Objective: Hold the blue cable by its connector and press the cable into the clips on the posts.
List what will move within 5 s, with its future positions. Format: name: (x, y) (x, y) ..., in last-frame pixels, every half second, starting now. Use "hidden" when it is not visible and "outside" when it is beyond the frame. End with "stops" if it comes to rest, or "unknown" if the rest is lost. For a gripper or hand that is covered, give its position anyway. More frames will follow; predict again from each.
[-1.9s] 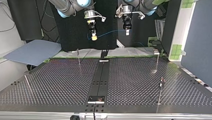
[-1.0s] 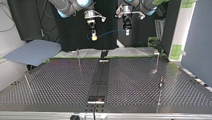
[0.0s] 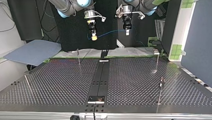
robot's left gripper: (128, 35) (128, 35) (128, 35) (128, 35) (128, 35) (128, 35) (128, 35) (128, 35) (128, 35) (128, 31) (128, 29)
robot's right gripper: (95, 38) (95, 38) (95, 38) (95, 38) (95, 38) (95, 38) (95, 38) (95, 38) (95, 38) (95, 37) (94, 34)

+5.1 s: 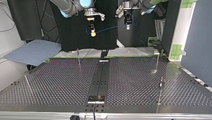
blue cable with connector: (119, 27) (119, 26) (120, 29) (121, 37) (123, 41) (126, 46) (131, 52) (137, 59) (143, 66) (147, 71) (148, 73)
robot's left gripper: (128, 29) (131, 27) (133, 32) (132, 40) (136, 45) (144, 53) (153, 57) (159, 63) (173, 73) (181, 81) (180, 84)
robot's right gripper: (93, 34) (94, 34) (96, 42) (96, 50) (95, 53) (103, 56) (107, 63) (113, 69) (117, 74) (117, 76) (117, 76)

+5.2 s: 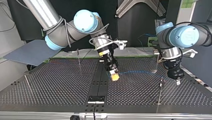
blue cable with connector: (148, 73) (148, 73) (148, 79) (148, 81) (147, 82) (147, 84) stops
robot's left gripper: (179, 84) (179, 85) (178, 91) (180, 95) (179, 96) (177, 96) (177, 94) (172, 88) (168, 79) (172, 75) (167, 70)
robot's right gripper: (116, 76) (115, 76) (111, 78) (105, 87) stops

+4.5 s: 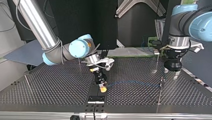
robot's left gripper: (172, 75) (167, 70) (165, 73) (166, 73) (170, 70) (163, 72) (149, 79) (138, 82) (147, 89) (149, 92) (149, 93)

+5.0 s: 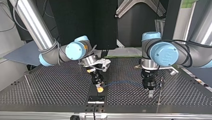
blue cable with connector: (145, 86) (145, 85) (144, 84) (143, 83) (141, 77) (139, 72) (137, 67) (136, 64) (135, 62) (134, 61) (132, 60)
robot's left gripper: (149, 93) (149, 93) (146, 91) (141, 90) (135, 82) (130, 75) (125, 67) (123, 62) (118, 56) (113, 53) (110, 49)
robot's right gripper: (102, 87) (102, 87) (101, 86) (97, 87) (97, 80) (95, 73) (95, 66) (94, 62) (92, 57) (87, 53) (84, 45)

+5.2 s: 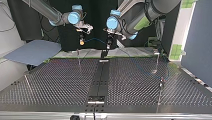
blue cable with connector: (132, 59) (131, 59) (129, 59) (128, 59) (127, 57) (126, 56) (125, 57) (125, 58) (125, 58) (125, 60) (125, 63)
robot's left gripper: (108, 48) (105, 45) (100, 42) (96, 42) (94, 43) (91, 45) (87, 50) (88, 51) (88, 53) (89, 54) (89, 58)
robot's right gripper: (83, 42) (78, 37) (71, 41) (66, 44) (63, 47) (60, 47) (57, 49) (57, 51) (56, 52) (56, 52) (55, 54)

